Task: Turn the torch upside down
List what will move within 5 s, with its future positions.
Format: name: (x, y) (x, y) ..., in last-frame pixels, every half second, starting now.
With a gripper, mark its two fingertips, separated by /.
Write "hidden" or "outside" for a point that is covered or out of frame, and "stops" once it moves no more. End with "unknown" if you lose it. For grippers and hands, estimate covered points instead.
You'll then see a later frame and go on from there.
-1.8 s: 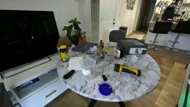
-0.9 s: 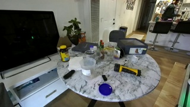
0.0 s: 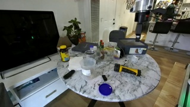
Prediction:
yellow and black torch: (127, 70) (127, 70) (127, 70) (127, 70) (127, 70) (127, 70) (127, 70) (127, 70) (127, 69) (126, 67) (124, 65)
gripper: (138, 39)/(138, 41) (137, 46)/(135, 49) (137, 48)/(136, 52) (135, 55)/(133, 59) (136, 62)/(135, 67) (137, 64)/(137, 70) (139, 68)/(140, 73) (138, 69)/(139, 75) (137, 71)/(138, 75) (137, 69)/(138, 72) (134, 59)/(135, 63)

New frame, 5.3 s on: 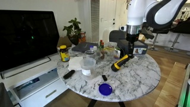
yellow and black torch: (121, 63) (118, 61) (116, 60) (114, 59) stops
gripper: (129, 53)/(129, 57) (121, 50)/(122, 54) (116, 49)/(116, 53) (113, 49)/(113, 52) (115, 47)/(114, 53) (118, 52)/(118, 57) (125, 51)/(123, 57) (126, 50)/(125, 52) (122, 47)/(122, 47) stops

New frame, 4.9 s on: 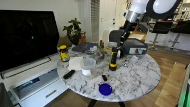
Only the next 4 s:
gripper: (121, 46)/(121, 46) (124, 48)/(124, 48) (124, 48)/(124, 48) (120, 47)/(120, 47) (117, 46)/(117, 46) (117, 47)/(117, 47) (118, 47)/(118, 47) (127, 48)/(127, 50) (136, 40)/(137, 43)

